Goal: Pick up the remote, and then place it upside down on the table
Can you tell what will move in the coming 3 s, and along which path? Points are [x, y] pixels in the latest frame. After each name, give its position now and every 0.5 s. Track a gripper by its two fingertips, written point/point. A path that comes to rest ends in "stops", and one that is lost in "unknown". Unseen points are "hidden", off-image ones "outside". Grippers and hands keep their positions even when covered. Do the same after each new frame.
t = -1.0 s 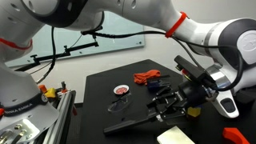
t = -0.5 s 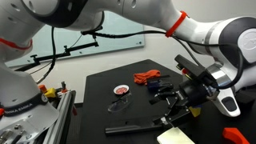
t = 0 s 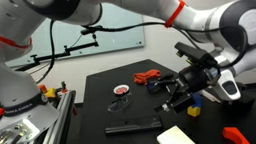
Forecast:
gripper: [154, 111]/[149, 93] [156, 43]/[145, 35] [159, 47]/[145, 37] [159, 82]/[145, 69] [148, 82]/[136, 70] [145, 81]/[133, 70] [145, 81]/[133, 70]

